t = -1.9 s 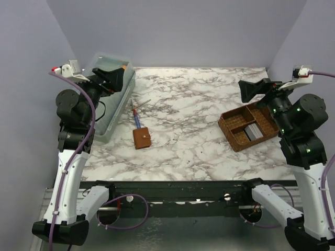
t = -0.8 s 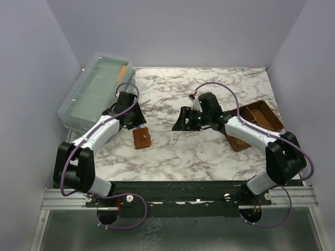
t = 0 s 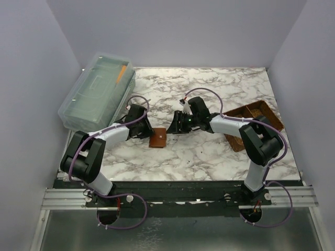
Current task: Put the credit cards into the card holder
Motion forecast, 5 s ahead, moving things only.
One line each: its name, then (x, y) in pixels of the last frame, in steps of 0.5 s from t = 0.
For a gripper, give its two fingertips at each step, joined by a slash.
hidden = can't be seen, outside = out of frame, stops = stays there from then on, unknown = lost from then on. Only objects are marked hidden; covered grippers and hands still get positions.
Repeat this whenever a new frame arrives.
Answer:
brown leather card holder: (158, 138) (167, 140) (171, 140) (173, 139) (174, 137) (174, 136) (174, 134) (173, 133) (174, 134) (176, 136) (176, 137)
robot's left gripper: (151, 135)/(155, 133) (159, 140)/(165, 137) (166, 142)/(171, 138) (172, 141)/(173, 140) (174, 137)/(175, 137) (174, 138)/(176, 138) (173, 138)/(174, 138) (173, 135)/(174, 134) (173, 135)/(175, 134) (175, 137)/(176, 137) (167, 140)/(178, 137)
robot's right gripper: (167, 132)/(172, 133) (174, 142)/(179, 142) (178, 144)/(179, 144) (181, 144)/(185, 144) (176, 138)/(183, 138) (177, 132)/(184, 133) (182, 138)/(186, 139) (184, 136)/(190, 136) (180, 135)/(183, 135) (185, 138)/(185, 138) (185, 137)/(185, 137)

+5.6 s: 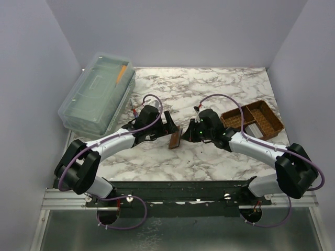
robot's left gripper: (164, 134)/(178, 130) (165, 136)/(176, 133) (168, 136)/(173, 135) (170, 137)/(170, 137) stops
robot's right gripper: (183, 137)/(183, 137) (182, 135)/(182, 135) (184, 135)/(184, 135) (195, 138)/(199, 138) (180, 133)/(188, 133) (181, 137)/(188, 138) (182, 140)/(187, 141) (178, 139)/(182, 140) (182, 141)/(188, 142) (181, 140)/(187, 142) (179, 140)/(185, 142)

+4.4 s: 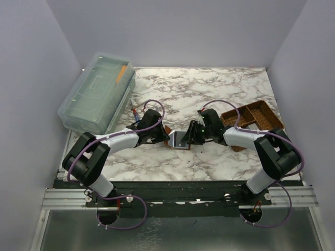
robot's left gripper: (169, 138)/(169, 138) (169, 138)/(169, 138) (169, 139)/(169, 138) (170, 139)/(170, 139) (167, 139)/(169, 139) (163, 139)/(168, 138) (159, 140)/(164, 138) (156, 133)/(165, 129) (169, 136)/(173, 135) (164, 140)/(168, 138) (165, 135)/(170, 133)
robot's right gripper: (182, 141)/(187, 142) (180, 140)/(187, 142) (175, 139)/(179, 141) (173, 138)/(177, 140) (173, 139)/(176, 141) (170, 139)/(173, 141) (171, 140)/(174, 141) (179, 139)/(185, 140) (182, 140)/(185, 140) (185, 140)/(188, 140) (184, 140)/(189, 140)

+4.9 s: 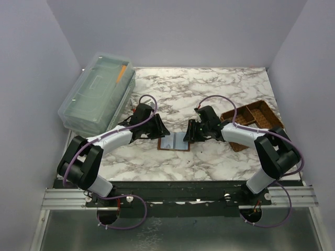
robot's left gripper: (165, 135)/(170, 133) (166, 136)/(171, 134) (167, 135)/(172, 133) (166, 136)/(172, 133) (166, 112)/(178, 111) (174, 126)/(189, 131) (174, 129)/(190, 136) (171, 130)/(188, 138) stops
robot's right gripper: (184, 140)/(190, 140) (183, 140)/(187, 140) (182, 141)/(184, 141) (178, 140)/(181, 140) (200, 112)/(211, 112) (245, 121)/(260, 118) (252, 128)/(265, 124) (248, 133)/(259, 129) (250, 133)/(259, 129) (253, 133)/(258, 130) (256, 131)/(260, 130)

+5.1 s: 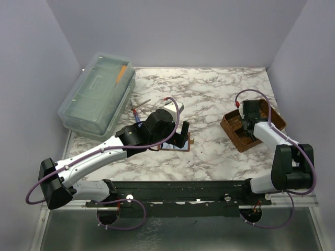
grey credit card with black stripe: hidden hidden hidden hidden (203, 110) (195, 110) (194, 112) (191, 116) (183, 126) (174, 135) (170, 141)
robot's left gripper: (171, 129)/(188, 138) (170, 129)/(188, 138) (171, 130)/(188, 138) (168, 128)/(185, 134) (172, 121)/(186, 120) (181, 114)/(188, 109) (187, 112)/(189, 110) (190, 113)/(190, 113) (169, 124)/(169, 124) (168, 135)/(168, 135) (169, 139)/(169, 139)
robot's right gripper: (256, 131)/(259, 130) (258, 130)/(258, 130) (259, 128)/(259, 128) (265, 112)/(265, 112) (210, 107)/(210, 107) (200, 109)/(200, 109) (199, 112)/(199, 112) (197, 114)/(197, 114) (191, 125)/(193, 126) (185, 137)/(185, 137) (185, 139)/(185, 139)

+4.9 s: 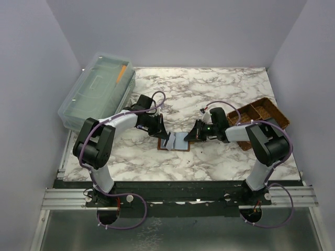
grey credit card with black stripe: (170, 141) (171, 142) (173, 141) (174, 141) (175, 141) (175, 141) (175, 141) (176, 141) (179, 142) stops
robot's left gripper: (169, 138)/(169, 138) (170, 139)/(170, 139) (172, 138)/(172, 138) (172, 136)/(172, 136) (172, 137)/(172, 137) (173, 139)/(173, 139) (170, 140)/(171, 139) (172, 139)/(172, 139) (176, 141)/(177, 140) (176, 142)/(180, 142) (174, 143)/(181, 141)
robot's right gripper: (185, 139)/(185, 139) (185, 140)/(185, 140) (185, 140)/(185, 140) (185, 140)/(185, 140) (185, 140)/(185, 140) (185, 140)/(185, 140) (189, 141)/(189, 141) (189, 144)/(189, 144) stops

